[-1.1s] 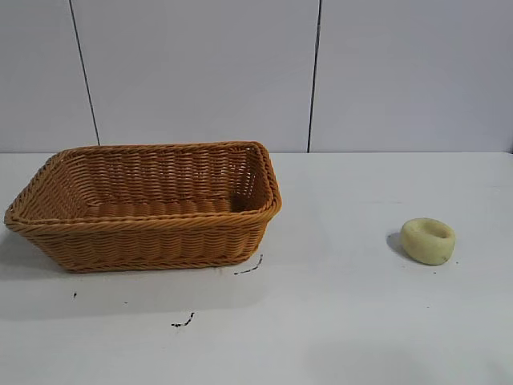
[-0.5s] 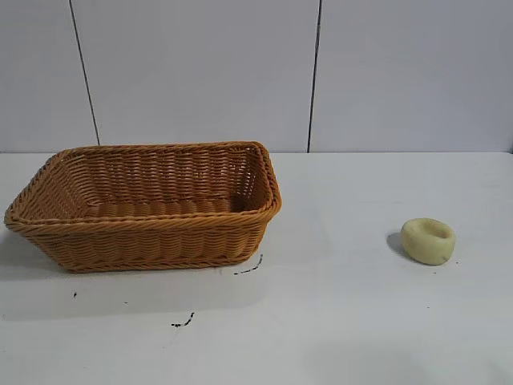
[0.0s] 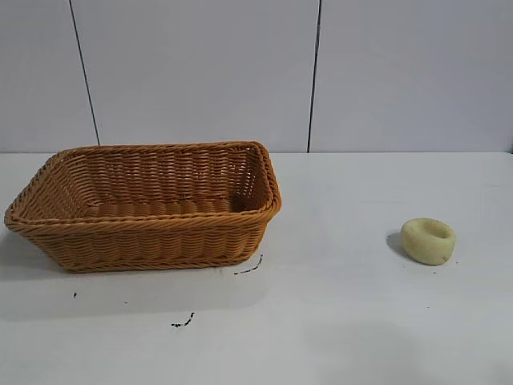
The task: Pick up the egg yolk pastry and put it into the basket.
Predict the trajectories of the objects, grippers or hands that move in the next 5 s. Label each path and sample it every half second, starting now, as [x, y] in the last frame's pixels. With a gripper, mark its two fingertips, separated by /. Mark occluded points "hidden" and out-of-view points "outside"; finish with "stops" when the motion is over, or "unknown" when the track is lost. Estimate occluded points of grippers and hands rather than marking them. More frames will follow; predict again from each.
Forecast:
pale yellow egg yolk pastry: [428, 241] [428, 241] [428, 241] [428, 241] [428, 241] [428, 241] [429, 240] [429, 240] [399, 200] [352, 138] [298, 85]
black robot gripper: outside outside [475, 185]/[511, 185] [450, 194]/[511, 194] [401, 201]/[479, 201] [396, 202]/[469, 200] [407, 225]/[460, 219] [418, 247]/[451, 238] [391, 215]/[417, 203] [344, 152]/[370, 138] [289, 100]/[316, 84]

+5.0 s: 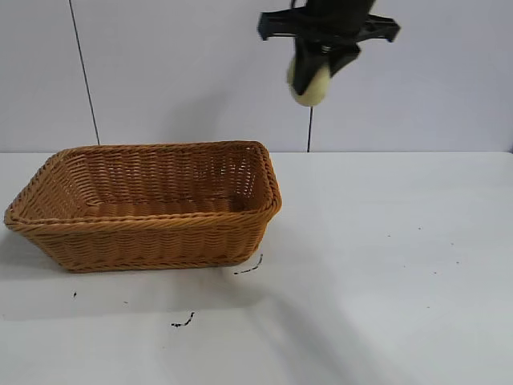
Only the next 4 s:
pale yellow egg yolk pastry: [309, 80] [171, 142] [166, 204] [166, 209] stops
black robot gripper: [300, 95]/[327, 79] [165, 159]/[188, 144] [148, 212]/[191, 199] [125, 147]/[198, 137] [258, 123]/[322, 115] [365, 104]/[429, 105] [425, 70]/[506, 75] outside outside

